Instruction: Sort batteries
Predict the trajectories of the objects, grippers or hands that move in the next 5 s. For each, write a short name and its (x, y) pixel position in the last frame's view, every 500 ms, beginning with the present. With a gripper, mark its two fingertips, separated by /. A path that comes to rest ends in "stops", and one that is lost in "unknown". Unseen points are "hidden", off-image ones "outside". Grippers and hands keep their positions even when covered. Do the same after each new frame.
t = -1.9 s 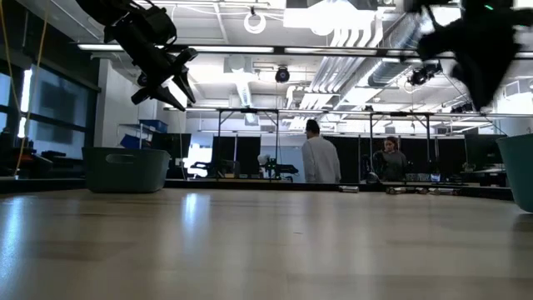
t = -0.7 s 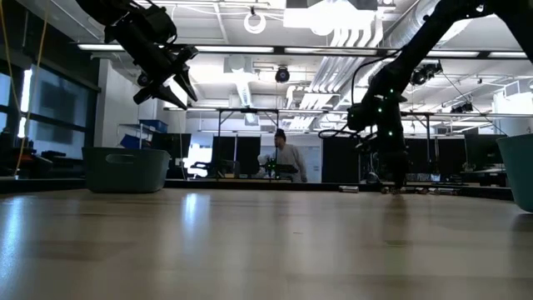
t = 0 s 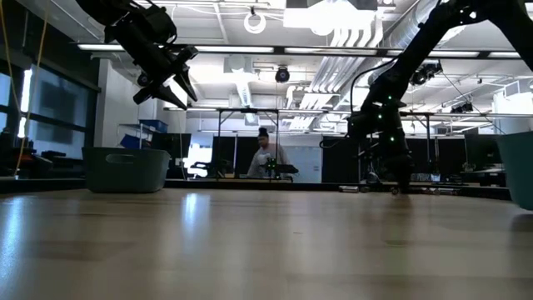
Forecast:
dark copper-top battery: (404, 190) (400, 174) hidden (263, 6) (263, 12) (237, 52) (129, 103) hidden hidden hidden hidden
robot's left gripper: (187, 109)/(196, 102) (188, 109)/(197, 101) (249, 51)/(253, 41) (280, 26)/(284, 10) (282, 20)/(283, 17) (241, 57)/(242, 55) (117, 106)/(120, 106) (127, 154)/(130, 154) (138, 181)/(143, 180) (141, 165)/(155, 163) (177, 97)/(188, 89)
robot's right gripper: (406, 193)/(405, 192) (395, 174)/(395, 174) (294, 37)/(294, 38) (281, 5)/(281, 6) (281, 7)/(281, 8) (289, 7)/(290, 26) (291, 7)/(291, 26) (291, 7)/(291, 26) (291, 6)/(291, 26) (301, 31)/(304, 50) (388, 136)/(403, 136)

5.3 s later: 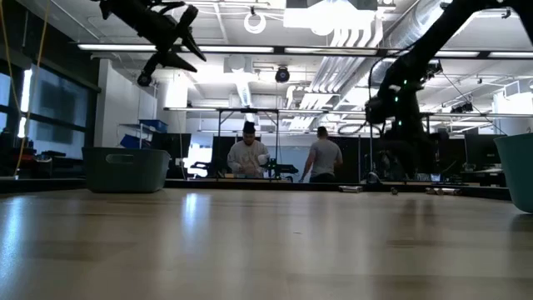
dark copper-top battery: (432, 191) (432, 191) (432, 191) (433, 191) (434, 191) (407, 191) (377, 191) (365, 191) (328, 176) (255, 50) hidden
dark cylindrical battery: (395, 191) (395, 191) (395, 191) (395, 191) (395, 191) (386, 191) (372, 190) (366, 190) stops
robot's left gripper: (197, 71)/(206, 62) (202, 69)/(210, 59) (203, 68)/(211, 59) (203, 68)/(211, 59) (203, 68)/(211, 59) (203, 68)/(211, 59) (203, 69)/(211, 59) (203, 69)/(211, 59) (203, 69)/(211, 60) (208, 67)/(215, 58) (249, 7)/outside
robot's right gripper: (411, 176)/(426, 173) (411, 185)/(422, 182) (432, 181)/(432, 180) (429, 186)/(429, 186) (430, 189)/(430, 189) (408, 172)/(409, 171) (378, 177)/(391, 179) (355, 189)/(370, 191) (343, 195)/(344, 195) (240, 42)/(240, 43) outside

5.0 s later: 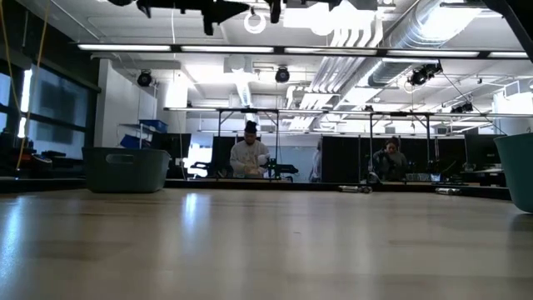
black and silver battery: (349, 189) (349, 189) (349, 189) (349, 189) (349, 189) (349, 189) (349, 189) (349, 189) (344, 189) (333, 189) (311, 191)
robot's left gripper: (249, 7)/outside outside (228, 66)/(230, 64) (128, 150)/(131, 149) (115, 181)/(119, 181) (119, 159)/(133, 157) (189, 75)/(196, 67) (213, 40)/(218, 31) stops
robot's right gripper: outside outside outside outside/(258, 3) outside/(278, 10) (342, 13)/(343, 29) outside/(400, 21) (368, 127)/(388, 140) (346, 181)/(366, 184) (351, 193)/(371, 194) (362, 195)/(368, 195)

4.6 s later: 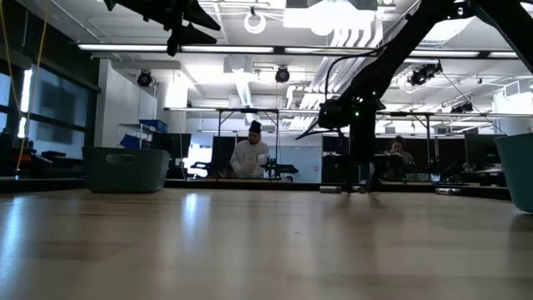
dark cylindrical battery: (359, 189) (361, 189) (360, 148) (398, 67) hidden hidden hidden hidden hidden hidden hidden
black and silver battery: (331, 189) (306, 192) (273, 194) (233, 197) (187, 200) (175, 201) (179, 191) (301, 85) (414, 6) hidden hidden
robot's left gripper: (217, 42)/(220, 31) (217, 42)/(220, 31) (204, 64)/(206, 55) (191, 122)/(178, 114) (190, 177)/(172, 174) (165, 221)/(140, 227) (150, 223)/(147, 223) (287, 91)/(287, 89) (447, 29)/(450, 26) outside outside
robot's right gripper: (352, 194)/(370, 194) (366, 196)/(368, 195) (362, 150)/(363, 150) (397, 69)/(398, 71) outside outside outside outside outside outside outside

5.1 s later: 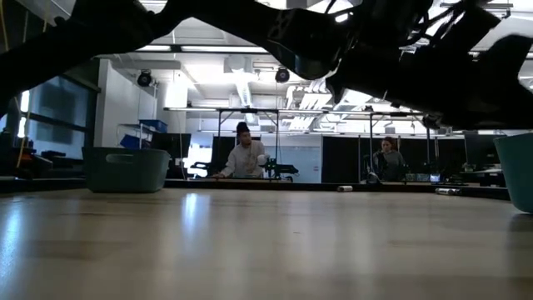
robot's left gripper: outside (432, 6)/outside (305, 65)/(309, 62) (288, 55)/(289, 53) (277, 55)/(278, 53) (275, 54)/(276, 52) (277, 53)/(278, 50) (264, 53)/(265, 51) (282, 36)/(283, 34) (288, 52)/(288, 51) (285, 32)/(285, 32)
robot's right gripper: outside outside (432, 82)/(450, 91) (350, 151)/(367, 158) (330, 178)/(346, 183) (339, 193)/(356, 195) (352, 196)/(353, 196) (360, 131)/(361, 131) outside outside outside

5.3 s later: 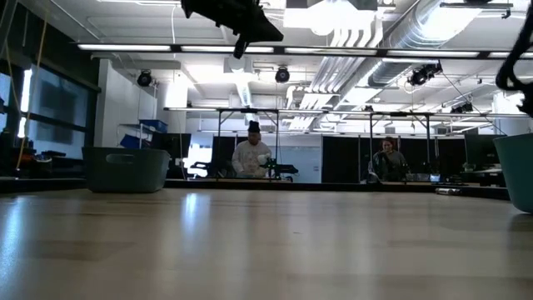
black and silver battery: (446, 191) (446, 191) (446, 191) (446, 191) (446, 191) (444, 191) (437, 191) (435, 191) (435, 191) (435, 191) (421, 191)
robot's left gripper: (282, 38)/(282, 38) (281, 10)/(281, 10) (280, 14)/(280, 14) (276, 9)/(276, 9) stops
robot's right gripper: outside (441, 38)/(452, 47) (392, 131)/(403, 134) (422, 179)/(435, 175) (445, 179)/(445, 179) (441, 190)/(441, 190) (434, 186)/(437, 184) (421, 186)/(431, 182) (428, 178)/(432, 176) (456, 183)/(456, 183) (428, 184)/(428, 184)

